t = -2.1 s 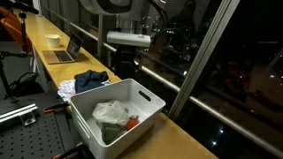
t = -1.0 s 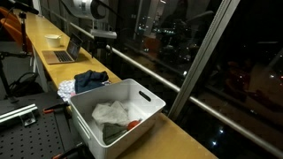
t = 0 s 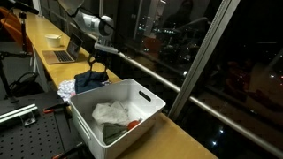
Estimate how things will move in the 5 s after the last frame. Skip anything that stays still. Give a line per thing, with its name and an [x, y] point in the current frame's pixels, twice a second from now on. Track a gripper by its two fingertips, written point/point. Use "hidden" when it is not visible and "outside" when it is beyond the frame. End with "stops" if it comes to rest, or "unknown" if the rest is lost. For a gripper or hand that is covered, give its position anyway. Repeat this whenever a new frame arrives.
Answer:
navy blue garment: [91, 81] [90, 82] [90, 83] [92, 82] [95, 81] [100, 77] [108, 70] [112, 61] [120, 33] [137, 32] [138, 57]
white patterned garment: [76, 90] [76, 90] [75, 90] [77, 89] [81, 87] [88, 84] [99, 81] [106, 76] [113, 66] [130, 74] [132, 91]
pink and orange cloth: [84, 93] [84, 93] [84, 93] [85, 92] [88, 91] [93, 89] [99, 87] [105, 87] hidden [107, 89] [107, 89]
gripper: [105, 73]/[92, 70] [103, 82]/[91, 80] [99, 89]/[87, 87] [98, 90]/[88, 88] [98, 84]/[94, 83] [104, 77]/[104, 77] [112, 68]/[112, 68] [117, 51]/[117, 51] [121, 16]/[121, 16] [149, 3]/[149, 3] [143, 46]/[143, 46]

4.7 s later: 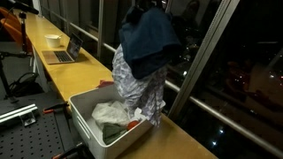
navy blue garment: [148, 42] [129, 71] [123, 100] [121, 117] [122, 117] [122, 117] [122, 117] [122, 118] [123, 120] stops
white patterned garment: [141, 84] [124, 97] [123, 110] [127, 116] [127, 116] [127, 116] [127, 116] [127, 116] [129, 118] stops
gripper: [153, 25]/[153, 25] [134, 61]/[134, 61] [130, 82]/[127, 81] [132, 70]/[119, 67] [116, 56]/[101, 52] [114, 67]/[101, 66] [115, 79]/[102, 78] [117, 87]/[104, 86] [119, 95]/[108, 94] [116, 90]/[113, 90] [115, 75]/[115, 75]

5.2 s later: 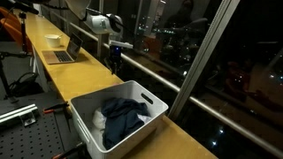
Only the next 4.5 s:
pink and orange cloth: [109, 91] [109, 91] [109, 91] [109, 91] [107, 90] [102, 82] [97, 73] [95, 69] [108, 86] [111, 121]
gripper: [116, 75]/[113, 75] [114, 87]/[104, 85] [108, 95]/[95, 91] [104, 102]/[96, 99] [103, 92]/[102, 92] [106, 64]/[105, 64] [101, 53]/[100, 53] [101, 35]/[100, 35] [117, 38]/[116, 38] [128, 55]/[117, 56]

